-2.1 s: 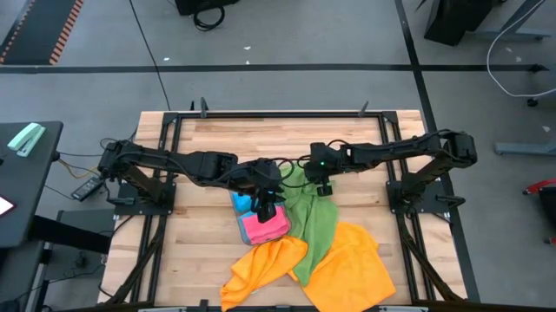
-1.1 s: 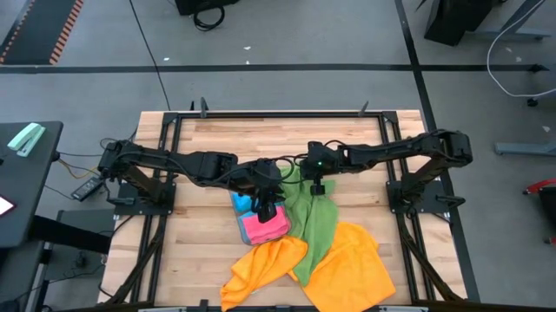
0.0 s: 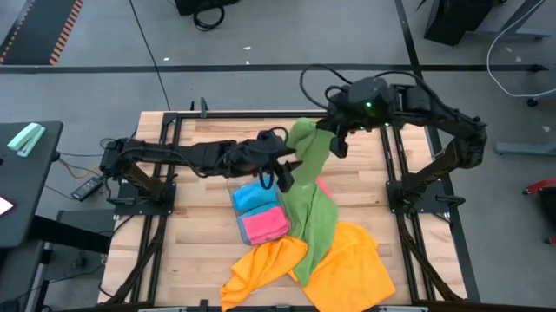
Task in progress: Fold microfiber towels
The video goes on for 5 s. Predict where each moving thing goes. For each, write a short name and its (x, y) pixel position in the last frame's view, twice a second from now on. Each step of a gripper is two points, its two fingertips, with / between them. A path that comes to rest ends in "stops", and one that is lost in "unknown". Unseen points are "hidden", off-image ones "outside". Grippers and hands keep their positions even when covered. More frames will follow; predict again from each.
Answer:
green microfiber towel: (308, 154) (306, 155) (305, 156) (306, 158) (307, 152) (307, 151) (311, 157) (301, 192) (300, 198) stops
robot's left gripper: (297, 153)/(303, 164) (307, 141)/(313, 157) (310, 145)/(315, 159) (310, 158)/(313, 170) (311, 163)/(313, 172) (308, 166)/(308, 166) (297, 168)/(297, 168) (277, 184)/(277, 185) (272, 192)/(272, 192) (274, 184)/(274, 184) (276, 183)/(277, 183)
robot's right gripper: (315, 127)/(315, 127) (318, 134)/(318, 134) (308, 133)/(308, 133) (311, 126)/(311, 126) (312, 125)/(312, 125) (311, 126)/(311, 126) (314, 137)/(314, 136) (306, 182)/(306, 174) (300, 197)/(299, 186) (300, 209)/(298, 197) (302, 214)/(300, 203)

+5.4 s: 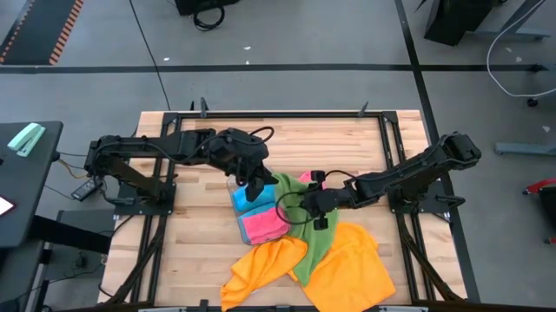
green microfiber towel: (300, 198) (299, 196) (299, 194) (301, 184) (304, 169) (307, 159) (314, 150) (320, 142) (320, 143) (324, 163) (327, 168)
robot's left gripper: (278, 182)/(278, 182) (280, 180)/(280, 181) (280, 180)/(280, 181) (276, 182)/(277, 183) (277, 160)/(277, 161) (269, 158)/(269, 159) (274, 138)/(274, 139) (293, 93)/(293, 94) (291, 122)/(291, 123) (294, 175)/(294, 176) (300, 177)/(300, 179)
robot's right gripper: (299, 205)/(299, 194) (296, 194)/(296, 186) (293, 188)/(293, 186) (306, 172)/(306, 169) (337, 146)/(337, 142) (352, 131)/(353, 127) (358, 124)/(359, 121) (371, 91)/(372, 88) (357, 128)/(358, 126) (365, 174)/(364, 171) (368, 161)/(368, 158)

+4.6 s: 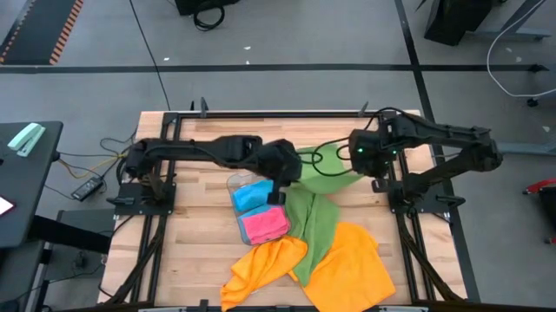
green microfiber towel: (325, 168) (328, 168) (330, 168) (309, 193) (288, 217) (290, 220) (295, 219) stops
robot's left gripper: (298, 181)/(298, 182) (299, 169)/(299, 170) (294, 159)/(294, 159) (282, 204)/(282, 204) (287, 190)/(287, 190) (291, 185)/(290, 186) (291, 200)/(290, 200) (278, 212)/(278, 212) (280, 214)/(280, 215) (294, 200)/(294, 201) (293, 176)/(292, 177)
robot's right gripper: (366, 176)/(365, 173) (368, 153)/(368, 151) (382, 154)/(380, 151) (414, 196)/(411, 195) (384, 177)/(382, 175) (334, 180)/(331, 171) (324, 195)/(321, 186) (298, 201)/(295, 193) (295, 194)/(294, 186) (296, 197)/(294, 189) (302, 211)/(297, 200)

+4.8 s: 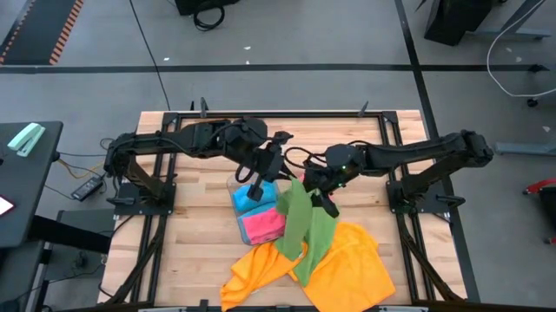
robot's left gripper: (296, 181)/(296, 182) (300, 166)/(300, 166) (301, 163)/(301, 163) (294, 160)/(294, 161) (293, 161)/(293, 161) (292, 161)/(292, 162) (288, 166)/(288, 167) (285, 181)/(285, 181) (283, 190)/(283, 191) stops
robot's right gripper: (297, 208)/(293, 199) (301, 211)/(297, 200) (301, 205)/(297, 194) (307, 219)/(304, 209) (316, 225)/(312, 216) (321, 222)/(319, 218) (329, 219)/(328, 216) (331, 204)/(330, 201) (323, 205)/(319, 195) (319, 210)/(316, 200) (320, 211)/(319, 210)

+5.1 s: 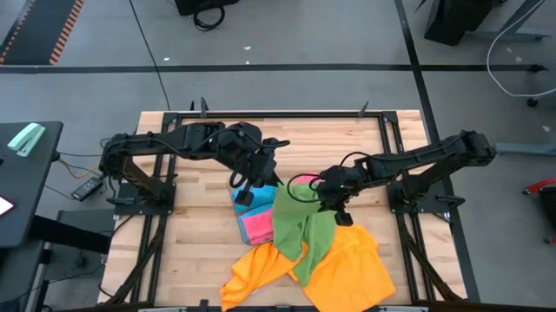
green microfiber towel: (295, 216) (303, 213) (315, 194) (328, 128) (325, 152) (321, 176) (316, 184) (313, 183) stops
robot's left gripper: (283, 187)/(283, 188) (289, 185)/(288, 185) (307, 153)/(307, 153) (309, 94)/(309, 96) (303, 134)/(302, 136) (302, 185)/(301, 187) (299, 203)/(299, 205) (287, 186)/(287, 188) (283, 178)/(283, 179) (281, 170)/(281, 171) (278, 172)/(278, 173)
robot's right gripper: (319, 211)/(318, 211) (333, 202)/(332, 202) (358, 162)/(358, 162) (373, 108)/(373, 108) (361, 141)/(361, 141) (358, 189)/(358, 189) (351, 190)/(351, 189) (342, 172)/(342, 172) (344, 157)/(344, 156) (346, 151)/(346, 151) (339, 151)/(339, 151)

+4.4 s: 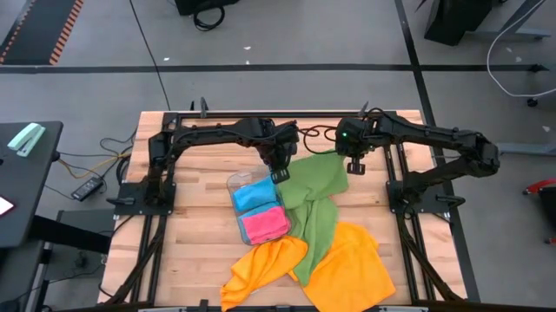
robot's right gripper: (347, 152)/(347, 152) (341, 152)/(341, 152) (338, 147)/(338, 146) (335, 147)/(335, 147) (337, 147)/(337, 147) (335, 149)/(335, 148) (334, 149)/(334, 148) (333, 152)/(333, 152) (335, 147)/(335, 147) (333, 148)/(333, 148) (340, 150)/(342, 142)

